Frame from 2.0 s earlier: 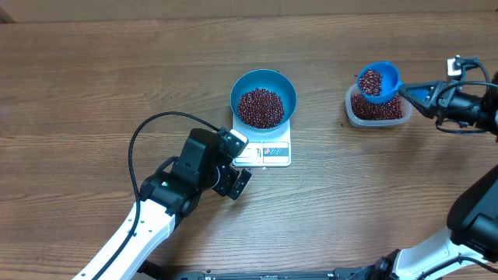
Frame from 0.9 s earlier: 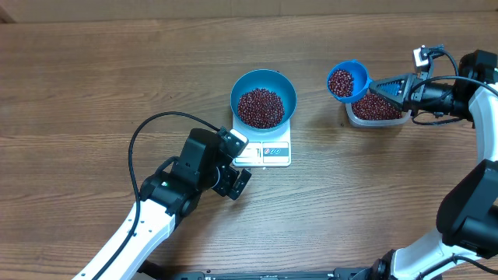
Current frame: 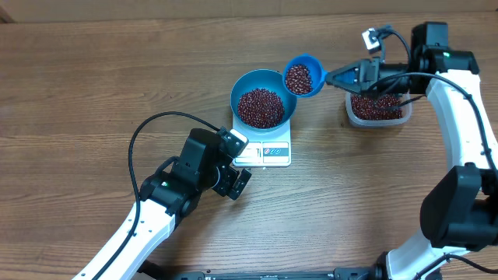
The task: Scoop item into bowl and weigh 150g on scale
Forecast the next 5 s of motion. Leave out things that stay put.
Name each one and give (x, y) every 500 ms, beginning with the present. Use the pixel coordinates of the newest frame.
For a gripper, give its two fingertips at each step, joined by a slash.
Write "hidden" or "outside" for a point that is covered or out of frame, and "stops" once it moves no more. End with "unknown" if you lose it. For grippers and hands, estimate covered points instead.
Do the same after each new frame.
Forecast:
blue scoop: (307, 76) (279, 90) (275, 90) (272, 90) (275, 90) (270, 92) (268, 90) (267, 89) (279, 81) (333, 53) (370, 80)
robot's right gripper: (326, 80)/(326, 80) (291, 90)/(291, 90) (285, 89)/(285, 89) (280, 89)/(280, 89) (279, 92)/(279, 92) (273, 94)/(273, 94) (273, 92)/(273, 92) (273, 90)/(273, 90) (274, 89)/(274, 89) (365, 56)/(365, 56) (395, 87)/(395, 87)

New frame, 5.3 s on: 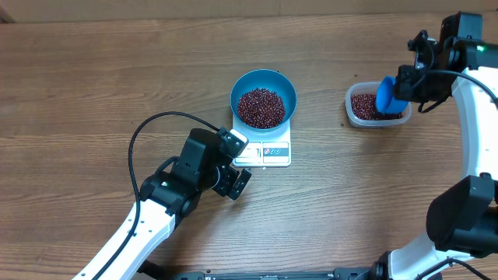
blue scoop: (392, 96) (387, 98) (377, 103) (377, 103) (360, 89) (344, 75) (298, 77) (279, 73) (279, 72) (277, 70) (275, 66)
robot's right gripper: (396, 93)/(396, 93) (390, 95)/(390, 95) (375, 101)/(375, 101) (380, 100)/(380, 100) (395, 94)/(395, 94) (371, 72)/(371, 72) (308, 76)/(308, 76) (286, 75)/(286, 75) (285, 75)/(285, 75) stops

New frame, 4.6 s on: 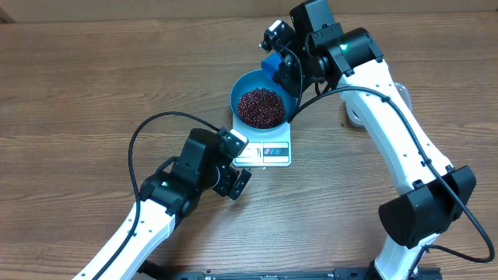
blue scoop: (277, 69) (275, 65) (278, 72) (313, 74) (363, 77) (393, 73) (337, 50) (272, 82) (276, 91) stops
robot's right gripper: (285, 75)/(285, 75) (284, 72)/(284, 72) (287, 75)/(287, 75) (310, 68)/(310, 68) (401, 76)/(401, 76) (402, 75)/(402, 75) (326, 51)/(326, 51) (278, 83)/(278, 83) (278, 89)/(278, 89) (276, 89)/(276, 89) (271, 97)/(271, 97)

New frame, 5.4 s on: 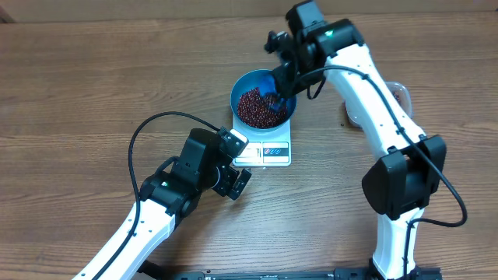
blue scoop: (275, 90) (276, 85) (276, 80) (276, 79) (276, 79) (275, 79) (275, 79) (275, 79) (275, 78) (274, 78) (271, 81)

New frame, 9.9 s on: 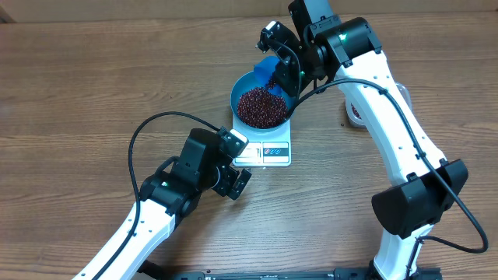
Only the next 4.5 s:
blue scoop: (269, 75) (270, 74) (271, 73) (271, 74) (271, 74) (272, 72) (272, 72) (272, 80) (300, 68) (381, 58)
robot's right gripper: (280, 79)/(280, 79) (281, 78)/(281, 78) (282, 77)/(282, 77) (282, 78)/(282, 78) (282, 77)/(282, 77) (283, 77)/(283, 77) (283, 77)/(283, 77) (280, 79)/(280, 79) (311, 70)/(311, 70) (412, 57)/(412, 57)

